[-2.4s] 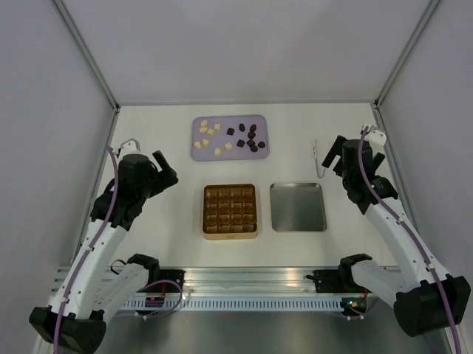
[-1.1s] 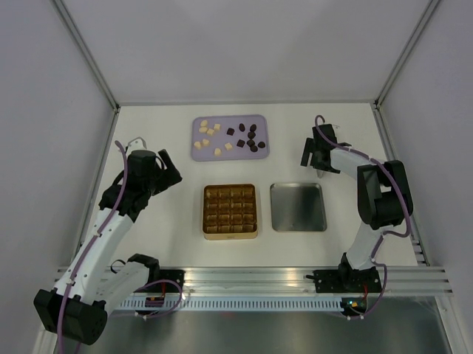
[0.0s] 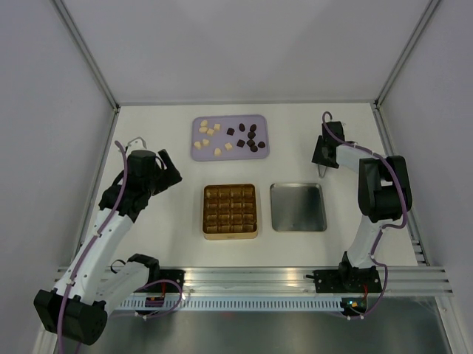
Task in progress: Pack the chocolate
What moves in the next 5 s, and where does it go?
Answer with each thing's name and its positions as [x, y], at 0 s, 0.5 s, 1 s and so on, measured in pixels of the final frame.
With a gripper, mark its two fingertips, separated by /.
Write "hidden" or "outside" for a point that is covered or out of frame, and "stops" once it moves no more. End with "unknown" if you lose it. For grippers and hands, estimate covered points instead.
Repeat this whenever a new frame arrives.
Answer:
metal tongs with white tips: [323, 157] [324, 157] [324, 152] [323, 154] [322, 156] [307, 150] [286, 141] [266, 140] [262, 141] stops
robot's right gripper: [317, 162]/[329, 165] [320, 163]/[327, 165] [321, 154]/[328, 156] [318, 157]/[326, 158] [316, 160]/[324, 161] [309, 160]/[315, 161] [279, 143]/[285, 142] [261, 142]/[267, 141] [259, 146]/[266, 145] stops

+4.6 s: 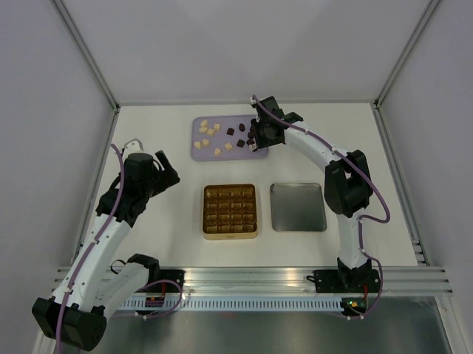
metal tongs with white tips: [261, 140] [261, 139] [263, 141] [264, 144] [259, 159] [257, 179] [258, 186] stops
round dark chocolate: [253, 148] [253, 148] [255, 149] [254, 151] [246, 162] [244, 181] [245, 190] stops
robot's right gripper: [258, 146]/[265, 144] [259, 146]/[265, 144] [261, 147]/[266, 145] [261, 148]/[267, 147] [256, 162]/[261, 160] [253, 183]/[259, 180] [255, 191]/[260, 188] stops

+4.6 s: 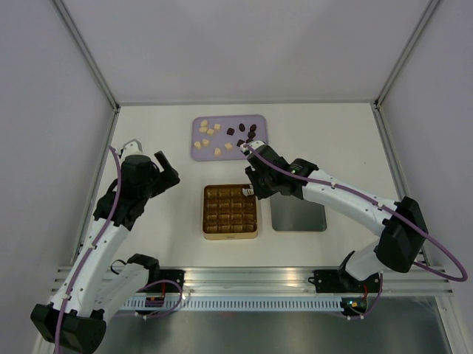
metal tongs with white tips: [259, 187] [259, 187] [259, 187] [259, 187] [259, 187] [258, 187] [256, 186] [254, 177] [257, 161] [263, 144] [266, 139]
robot's left gripper: [152, 185]/[176, 172] [153, 185]/[177, 172] [153, 185]/[177, 172] [153, 185]/[177, 173] [153, 185]/[177, 173] [153, 185]/[177, 173] [153, 185]/[177, 173] [154, 185]/[177, 173] [175, 190]/[197, 181] [196, 198]/[215, 190] [202, 195]/[220, 187]
robot's right gripper: [256, 192]/[261, 189] [255, 192]/[261, 190] [255, 193]/[261, 190] [255, 193]/[261, 190] [254, 193]/[261, 190] [254, 194]/[261, 190] [254, 193]/[260, 190] [249, 186]/[256, 182] [259, 161]/[266, 159] [259, 149]/[265, 147] [264, 145]/[271, 143]

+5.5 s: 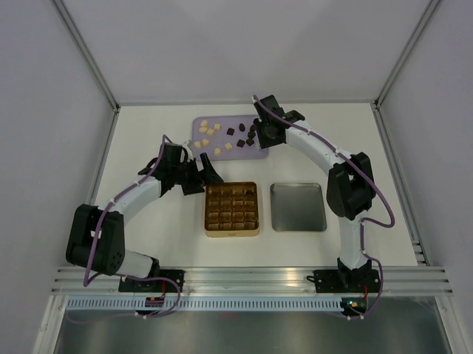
metal tongs with white tips: [266, 138] [267, 138] [266, 138] [266, 137] [267, 138] [269, 143] [261, 161] [263, 184] [263, 192] stops
round dark chocolate: hidden hidden hidden hidden hidden [261, 149] [250, 163] [250, 185] [250, 194] [250, 197] [250, 198]
robot's left gripper: [205, 189]/[223, 181] [204, 186]/[222, 178] [199, 182]/[218, 175] [198, 183]/[217, 175] [198, 183]/[217, 176] [197, 184]/[217, 177] [195, 192]/[215, 185] stops
robot's right gripper: [264, 145]/[271, 143] [265, 144]/[272, 143] [264, 145]/[272, 143] [264, 145]/[271, 143] [264, 145]/[271, 144] [267, 147]/[274, 146] [257, 169]/[264, 167] [261, 193]/[267, 189] [260, 201]/[266, 197] stops

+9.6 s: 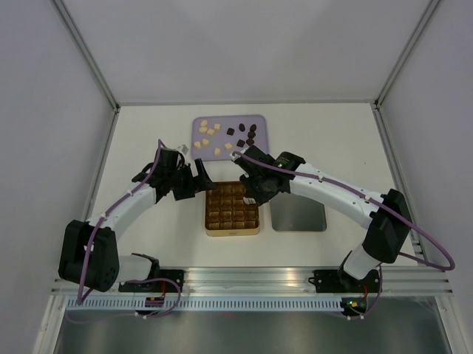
metal tongs with white tips: [258, 192] [257, 192] [256, 190] [258, 173] [260, 149] [260, 142] [259, 137] [259, 136] [258, 135] [264, 140] [260, 141]
robot's right gripper: [257, 202]/[263, 198] [257, 202]/[263, 197] [257, 202]/[264, 197] [252, 189]/[258, 185] [260, 150]/[267, 147] [261, 146]/[266, 143] [259, 144]/[265, 141] [257, 143]/[263, 140] [257, 142]/[262, 140] [263, 145]/[268, 143] [259, 146]/[263, 144]

